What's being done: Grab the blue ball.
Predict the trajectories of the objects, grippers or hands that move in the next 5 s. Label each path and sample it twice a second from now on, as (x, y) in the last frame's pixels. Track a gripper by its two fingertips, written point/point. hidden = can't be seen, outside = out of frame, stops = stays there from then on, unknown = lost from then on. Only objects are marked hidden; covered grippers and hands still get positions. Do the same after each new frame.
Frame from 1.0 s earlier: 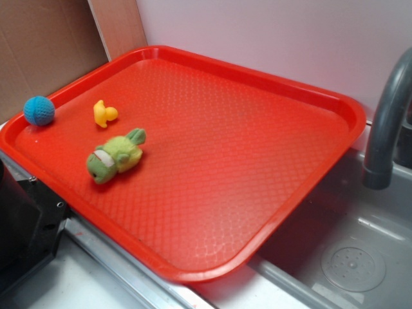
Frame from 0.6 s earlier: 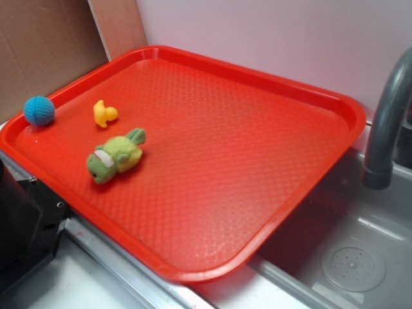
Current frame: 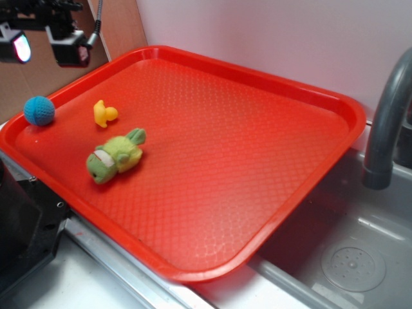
blue knitted ball: (39, 111) (39, 111) (39, 111) (47, 111) (60, 110) (126, 78) (166, 59) (168, 59) stops
yellow rubber duck: (104, 114) (104, 114) (104, 114) (104, 114) (110, 115) (113, 118) stops
robot's right gripper: (24, 63)/(73, 66) outside/(49, 76) (14, 115)/(59, 99) (41, 123)/(76, 115) (69, 115)/(90, 114) (78, 84)/(90, 86) (76, 81)/(92, 84) (60, 81)/(101, 81) (58, 81)/(103, 81) (58, 81)/(104, 82) (124, 71)/(165, 73)

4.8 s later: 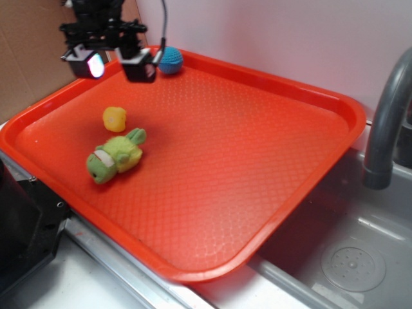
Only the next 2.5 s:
blue knitted ball: (169, 61) (169, 61) (169, 61) (168, 60) (163, 59) (159, 59)
robot's right gripper: (104, 79)/(146, 82) (132, 66)/(173, 68) (150, 70)/(188, 70) (165, 65)/(199, 66) (162, 68)/(196, 72) (159, 69)/(182, 71)

